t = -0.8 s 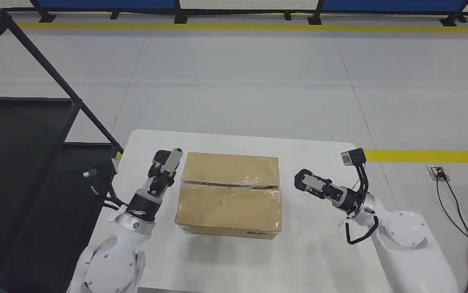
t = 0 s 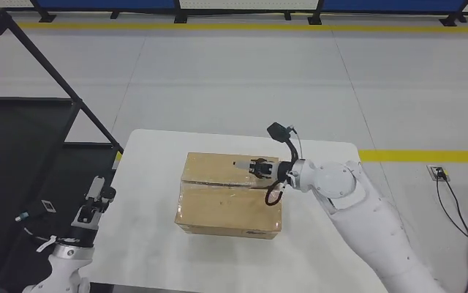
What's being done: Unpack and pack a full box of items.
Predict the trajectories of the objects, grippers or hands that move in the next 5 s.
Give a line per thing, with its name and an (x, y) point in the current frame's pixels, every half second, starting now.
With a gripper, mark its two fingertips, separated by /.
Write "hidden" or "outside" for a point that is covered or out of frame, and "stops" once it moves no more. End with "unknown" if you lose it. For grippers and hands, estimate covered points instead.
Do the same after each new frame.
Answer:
robot's left gripper: (106, 187)/(100, 178) (121, 182)/(119, 173) (125, 185)/(124, 176) (120, 186)/(119, 176) (114, 188)/(111, 178) (106, 194)/(100, 184) (99, 199)/(89, 188) (100, 199)/(90, 189) (107, 195)/(98, 184) (117, 190)/(111, 179) (123, 188)/(119, 177)
robot's right gripper: (234, 163)/(259, 167) (260, 175)/(283, 180) (254, 168)/(268, 179) (246, 171)/(259, 185) (230, 172)/(243, 184) (201, 176)/(221, 186) (189, 182)/(192, 183) (180, 185)/(181, 185) (191, 181)/(192, 181) (208, 183)/(208, 183) (243, 179)/(243, 179)

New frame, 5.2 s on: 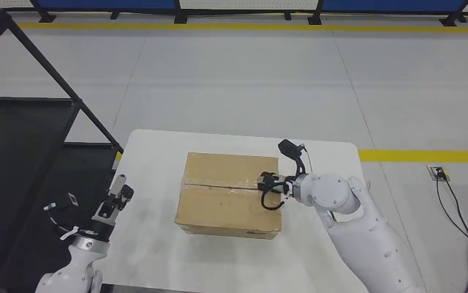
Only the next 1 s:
robot's left gripper: (125, 187)/(122, 176) (129, 187)/(129, 176) (132, 187)/(133, 176)
robot's right gripper: (257, 179)/(258, 179) (279, 182)/(279, 182) (280, 178)/(281, 179)

